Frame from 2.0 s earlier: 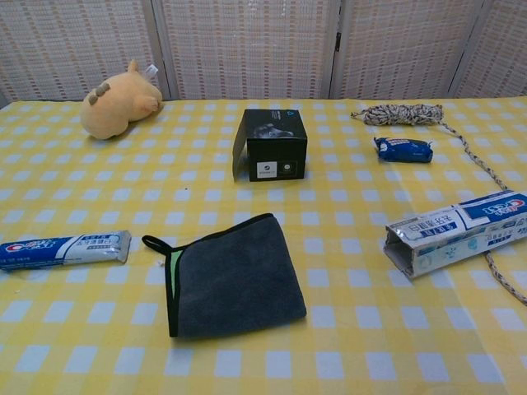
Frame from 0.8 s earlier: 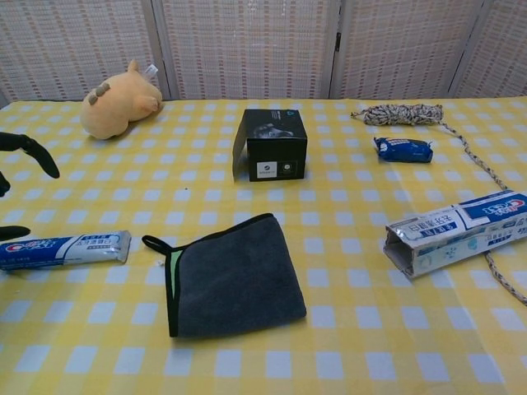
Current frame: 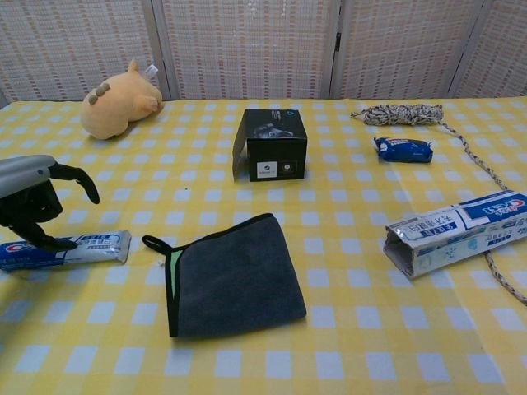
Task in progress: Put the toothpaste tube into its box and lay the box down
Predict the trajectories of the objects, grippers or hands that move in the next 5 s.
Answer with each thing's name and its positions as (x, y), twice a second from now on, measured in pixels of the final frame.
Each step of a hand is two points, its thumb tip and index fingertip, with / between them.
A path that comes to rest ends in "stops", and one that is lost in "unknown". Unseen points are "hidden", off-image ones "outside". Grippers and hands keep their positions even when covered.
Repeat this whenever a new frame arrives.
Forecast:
blue and white toothpaste tube: (56, 251) (56, 251) (56, 251) (56, 252) (63, 249) (74, 229) (80, 210) stops
Crest toothpaste box: (467, 232) (467, 232) (467, 232) (467, 232) (467, 232) (467, 232) (467, 232) (467, 232) (467, 232) (471, 240) (473, 245)
left robot hand: (77, 245)/(97, 202) (83, 259)/(102, 218) (90, 268)/(109, 227) (92, 266)/(99, 234) (98, 257)/(101, 228) (98, 221)/(96, 186) (87, 202)/(83, 160) (85, 200)/(80, 157) (82, 199)/(74, 155) stops
right robot hand: outside outside outside outside outside outside (525, 222)/(490, 157) (511, 245)/(454, 181) (493, 256)/(436, 198) (491, 261)/(445, 213) (487, 261)/(451, 222)

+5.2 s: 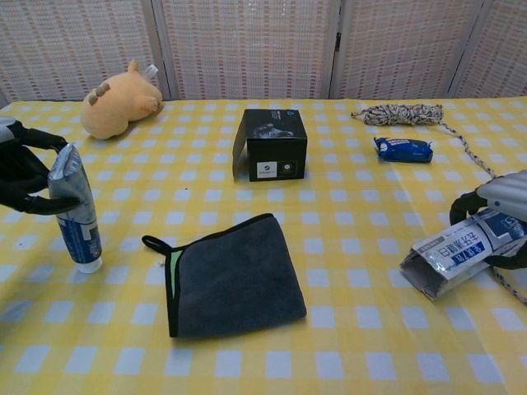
blue and white toothpaste tube: (77, 208) (81, 190) (86, 153) (96, 110) (118, 71) (141, 35) (174, 11) (212, 0) (238, 0) (276, 0) (274, 0)
Crest toothpaste box: (473, 246) (471, 233) (450, 212) (401, 193) (357, 169) (335, 145) (294, 147) (280, 148) (272, 150) (266, 153) (274, 153)
braided rope bundle: (438, 156) (438, 156) (436, 156) (425, 156) (412, 156) stops
left robot hand: (79, 202)/(69, 156) (80, 188)/(74, 144) (83, 150)/(76, 104) (94, 98)/(80, 51) (111, 40)/(92, 12) (119, 2)/(100, 0) outside outside outside outside outside
right robot hand: (485, 260)/(452, 225) (478, 245)/(450, 206) (455, 228)/(436, 182) (407, 212)/(398, 164) (363, 190)/(361, 142) (342, 168)/(343, 120) (300, 168)/(304, 124) (285, 169)/(290, 124) (276, 171)/(283, 126) (271, 172)/(277, 127) (280, 171)/(286, 126)

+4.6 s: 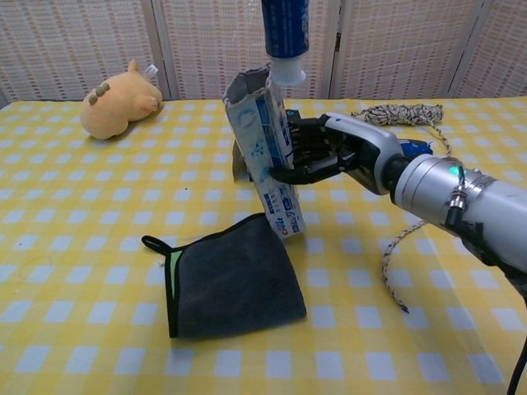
blue and white toothpaste tube: (285, 0) (271, 0) (270, 0) (268, 0) (265, 0) (270, 9) hidden hidden hidden hidden hidden
Crest toothpaste box: (265, 153) (277, 153) (279, 148) (281, 141) (280, 130) (282, 120) (287, 120) (302, 117) (342, 134) (413, 155) (411, 164)
left robot hand: outside outside outside outside outside outside outside outside (83, 65)/(72, 0) (71, 81)/(61, 0) (59, 90)/(46, 0)
right robot hand: (270, 173)/(277, 128) (282, 170)/(288, 126) (285, 165)/(290, 122) (286, 160)/(292, 118) (283, 150)/(293, 111) (285, 141)/(295, 103) (290, 140)/(299, 100) (306, 138)/(313, 94) (346, 156)/(351, 107) (413, 173)/(418, 124) (412, 182)/(411, 134)

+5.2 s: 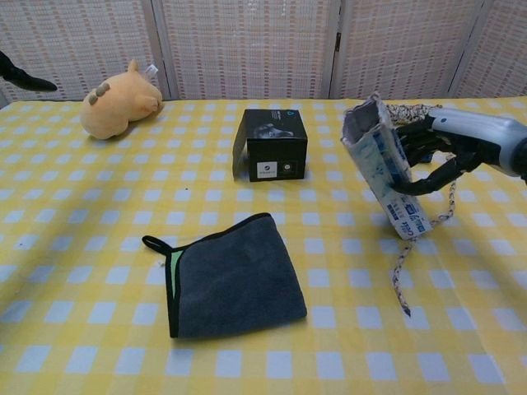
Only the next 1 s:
Crest toothpaste box: (386, 168) (342, 202) (324, 218)
left robot hand: (56, 88)/(41, 0) (48, 86)/(29, 0) (34, 85)/(12, 0)
right robot hand: (391, 186)/(385, 137) (351, 205)/(335, 164) (356, 192)/(333, 134)

